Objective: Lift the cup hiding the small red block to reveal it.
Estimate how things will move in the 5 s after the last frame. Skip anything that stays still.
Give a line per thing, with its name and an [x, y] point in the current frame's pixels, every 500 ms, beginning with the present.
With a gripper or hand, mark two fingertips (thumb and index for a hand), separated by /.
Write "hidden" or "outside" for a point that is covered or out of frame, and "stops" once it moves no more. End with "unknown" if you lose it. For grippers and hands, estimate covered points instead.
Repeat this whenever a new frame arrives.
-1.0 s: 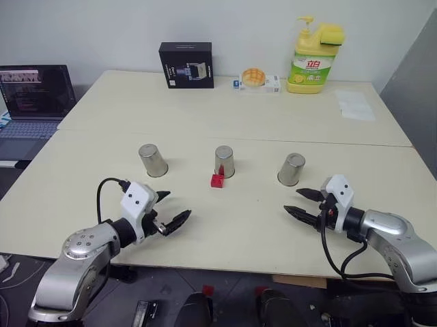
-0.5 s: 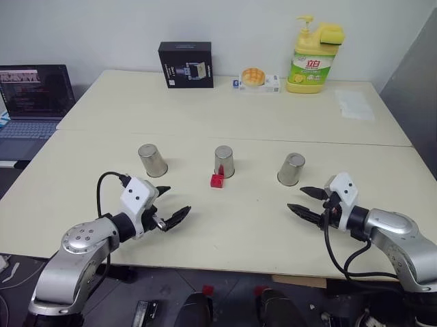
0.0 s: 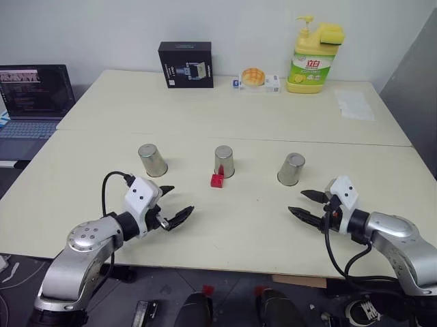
steel cup: [225, 161] [225, 161] [225, 161] [225, 161] [221, 167] [216, 173] [219, 165] [221, 157] [276, 165] [298, 168] [298, 168]
steel cup: [291, 169] [291, 169] [291, 169] [291, 169] [291, 169] [289, 170] [278, 173] [268, 176] [244, 173] [234, 172] [234, 172]
left gripper: [175, 187]/[195, 206] [159, 184]/[182, 201] [154, 187]/[179, 203] [158, 187]/[182, 204] [158, 187]/[183, 204] [158, 187]/[182, 203] [159, 185]/[183, 202] [159, 183]/[183, 201] [159, 183]/[183, 200] [166, 182]/[188, 202] [187, 184]/[205, 209]
right gripper: [300, 191]/[287, 207] [313, 190]/[298, 205] [324, 187]/[307, 202] [324, 188]/[304, 205] [323, 189]/[303, 206] [323, 189]/[302, 206] [323, 189]/[302, 206] [322, 189]/[302, 206] [323, 189]/[302, 205] [324, 188]/[302, 203] [317, 179]/[294, 192]
hand on the left: outside outside outside [253, 124]/[225, 112] [237, 163]/[206, 151] [231, 173]/[201, 161] [231, 166]/[205, 158] [230, 159]/[210, 154] [241, 170]/[215, 163] [251, 159]/[216, 148] outside
hand on the right: outside outside outside outside outside outside outside [268, 170]/[256, 175] [291, 164]/[280, 171] [300, 162]/[287, 169] outside

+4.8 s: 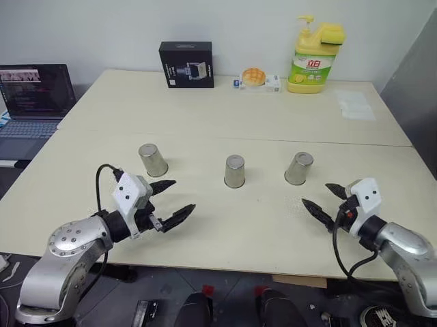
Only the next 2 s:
steel cup: [298, 168] [297, 167] [292, 165] [303, 168] [314, 172]
left gripper: [176, 181]/[196, 204] [203, 187]/[218, 216] [205, 188]/[221, 217] [206, 189]/[223, 218] [208, 190]/[224, 219]
right gripper: [325, 184]/[302, 198] [305, 172]/[283, 182] [300, 162]/[278, 170] [312, 165]/[289, 171] [323, 168]/[300, 173]

